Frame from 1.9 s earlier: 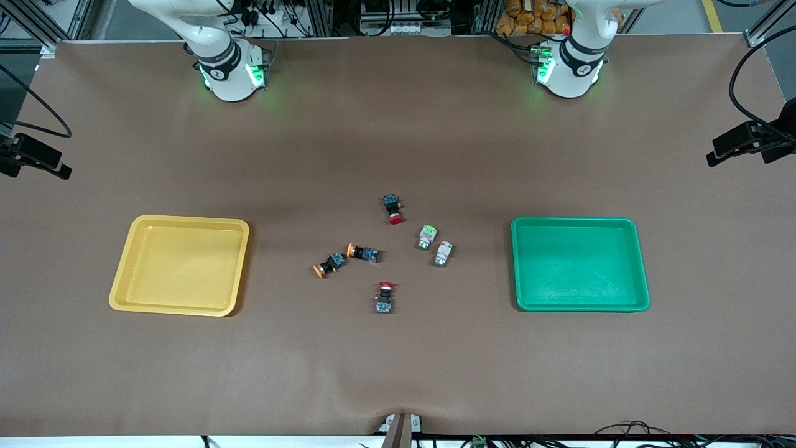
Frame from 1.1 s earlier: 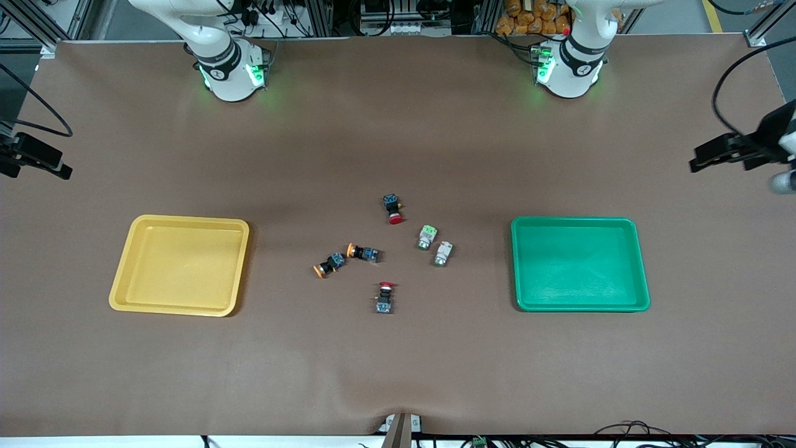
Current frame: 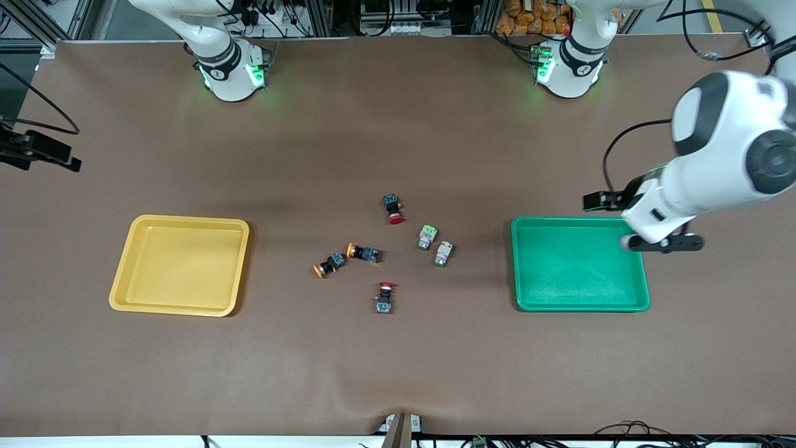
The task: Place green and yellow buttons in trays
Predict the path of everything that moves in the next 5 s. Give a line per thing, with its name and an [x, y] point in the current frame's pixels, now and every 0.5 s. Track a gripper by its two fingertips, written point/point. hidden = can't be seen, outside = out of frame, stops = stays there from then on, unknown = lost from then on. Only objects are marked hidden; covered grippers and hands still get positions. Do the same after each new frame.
robot's left gripper: [587, 209]/[628, 208] [537, 224]/[576, 224] [485, 230]/[521, 230] [461, 246]/[495, 250] [439, 247]/[472, 251] [433, 248]/[465, 252] [436, 250]/[457, 253] [446, 254]/[457, 256] [491, 253]/[503, 255] [527, 253]/[539, 255] [538, 254]/[550, 255]
robot's right gripper: [32, 166]/[79, 167] [77, 176]/[123, 174] [117, 172]/[163, 164] [132, 170]/[177, 161] [140, 161]/[185, 150] [176, 147]/[221, 149] [190, 160]/[234, 163] [243, 185]/[282, 188] [320, 193]/[358, 195] [341, 199]/[378, 202] [343, 227]/[378, 225]

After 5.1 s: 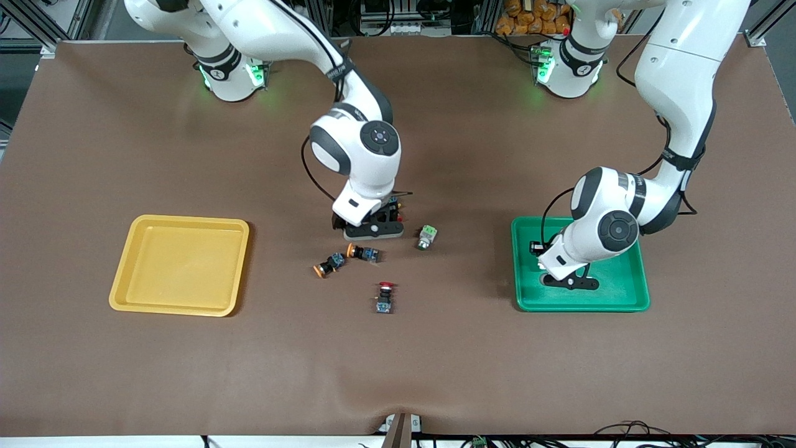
black-bodied yellow button: [363, 253] [363, 253] [363, 253] [363, 253] [363, 251] [344, 245] [326, 240] hidden hidden hidden hidden
robot's left gripper: [537, 254]/[549, 255] [534, 255]/[557, 257] [532, 257]/[564, 259] [534, 256]/[567, 258] [534, 256]/[568, 258] [534, 256]/[568, 258] [527, 254]/[560, 257] [487, 239]/[520, 247] [454, 226]/[487, 238] [420, 227]/[450, 241] [413, 236]/[442, 249]
robot's right gripper: [344, 233]/[379, 230] [347, 256]/[378, 246] [348, 256]/[376, 245] [351, 260]/[378, 248] [365, 264]/[379, 258] [360, 266]/[371, 261] [338, 262]/[348, 256] [293, 263]/[303, 255] [257, 261]/[266, 250] [253, 262]/[262, 251] [226, 268]/[236, 258]

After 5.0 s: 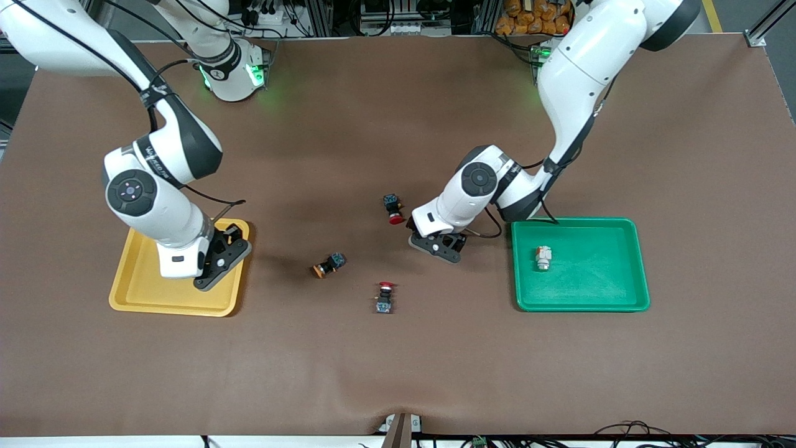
white-bodied green button: hidden hidden hidden hidden hidden [573, 250] [589, 253] stops
black-bodied yellow button: [330, 265] [330, 265] [330, 265] [330, 265] [330, 265] [330, 265] [330, 265] [329, 268] [311, 270] hidden hidden
robot's left gripper: [413, 236]/[442, 249] [415, 236]/[436, 244] [425, 241]/[438, 245] [474, 238]/[488, 240] [526, 247]/[542, 247] [563, 248]/[578, 250] [587, 253]/[602, 255] [584, 255]/[600, 258] [583, 258]/[616, 264] [596, 265]/[631, 271] [610, 258]/[651, 266]
robot's right gripper: [225, 267]/[235, 258] [195, 268]/[206, 257] [209, 282]/[239, 257] [272, 271]/[306, 259] [294, 262]/[328, 269] [306, 260]/[330, 281] [314, 258]/[336, 279] [322, 268]/[330, 276] [298, 274]/[311, 277] [247, 283]/[261, 278] [203, 270]/[215, 263]

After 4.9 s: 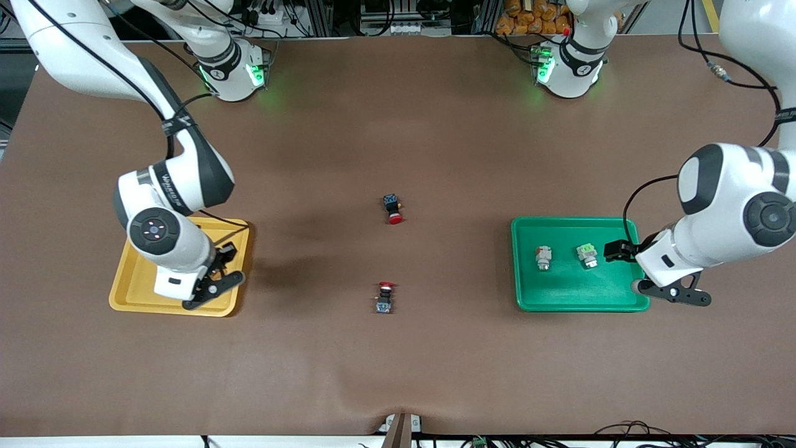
robot's left gripper: [609, 259]/[649, 267] [614, 246]/[659, 256] [623, 221]/[670, 231] [630, 198]/[680, 207] [657, 165]/[711, 171] [669, 149]/[722, 153] [682, 131]/[736, 133] [693, 139]/[746, 139] [700, 141]/[752, 140] [696, 143]/[748, 140] [694, 147]/[746, 144]
robot's right gripper: [207, 272]/[220, 265] [167, 265]/[192, 249] [159, 258]/[194, 236] [160, 235]/[199, 218] [142, 219]/[187, 209] [101, 196]/[148, 189] [67, 171]/[116, 161] [59, 153]/[109, 144] [42, 147]/[92, 146] [44, 150]/[94, 150] [59, 155]/[107, 154]

